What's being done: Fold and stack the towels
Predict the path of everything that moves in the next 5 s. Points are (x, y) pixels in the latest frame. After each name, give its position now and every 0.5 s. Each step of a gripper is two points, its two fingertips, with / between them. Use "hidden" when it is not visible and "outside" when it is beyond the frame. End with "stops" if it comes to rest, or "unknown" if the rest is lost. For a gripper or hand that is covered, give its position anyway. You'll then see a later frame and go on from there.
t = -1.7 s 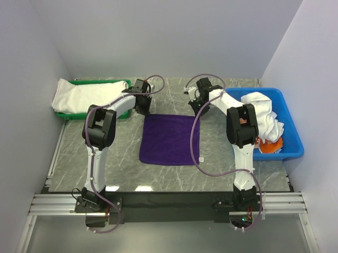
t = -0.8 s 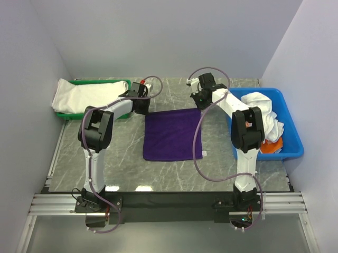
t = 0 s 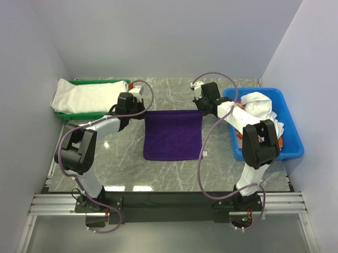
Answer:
purple towel: (173, 135) (173, 141) (173, 145) (173, 146) (173, 147) (173, 147) (173, 147) (172, 148) (171, 150) (163, 151) (166, 149)
robot's left gripper: (147, 112)/(147, 112) (145, 118)/(145, 118) (144, 137)/(144, 137) (145, 144)/(145, 144) (145, 149)/(145, 149) (138, 153)/(148, 150) (144, 141)/(153, 139) (153, 160)/(154, 160) (150, 162)/(154, 161) (141, 149)/(156, 145) (134, 160)/(140, 158)
robot's right gripper: (202, 111)/(202, 111) (200, 121)/(200, 121) (203, 135)/(203, 135) (203, 145)/(203, 145) (203, 148)/(203, 148) (197, 150)/(204, 148) (190, 141)/(195, 140) (194, 157)/(198, 157) (195, 156)/(199, 157) (189, 142)/(195, 142) (181, 143)/(186, 143)

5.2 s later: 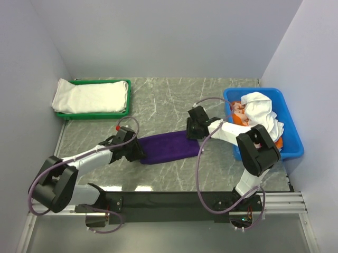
purple towel: (169, 148) (175, 147) (174, 145) (173, 145) (173, 145) (171, 145) (166, 147) (162, 143) (149, 119) (130, 95) (116, 86)
robot's left gripper: (141, 157)/(146, 155) (137, 150)/(151, 142) (102, 144)/(117, 134) (101, 143)/(116, 134) (110, 145)/(125, 136) (134, 150)/(145, 140) (143, 155)/(151, 145) (146, 145)/(146, 145) (134, 104)/(134, 104) (116, 79)/(116, 79) (97, 72)/(97, 72)
robot's right gripper: (187, 137)/(192, 137) (182, 133)/(193, 131) (145, 164)/(154, 153) (148, 167)/(152, 159) (151, 160)/(151, 160) (148, 153)/(148, 153) (145, 154)/(145, 154) (142, 161)/(153, 150) (159, 149)/(173, 138) (168, 155)/(181, 145) (164, 150)/(178, 139)

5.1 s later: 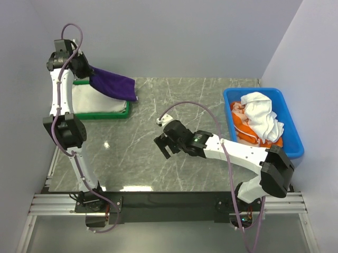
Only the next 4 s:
purple towel: (112, 85) (109, 89) (104, 92) (101, 93) (100, 93) stops
robot's left gripper: (96, 74)/(96, 74) (89, 84)/(89, 84) (84, 90)/(84, 89) (80, 88)/(80, 88) (69, 91)/(84, 89) (62, 86)/(79, 78) (74, 104)/(93, 96) (68, 137)/(85, 124) (72, 139)/(88, 126)
robot's right gripper: (164, 150)/(178, 139) (165, 151)/(178, 139) (164, 151)/(177, 139) (163, 153)/(175, 141) (162, 154)/(175, 142) (175, 135)/(191, 128) (222, 117)/(241, 123) (237, 123)/(255, 129) (236, 123)/(254, 129)

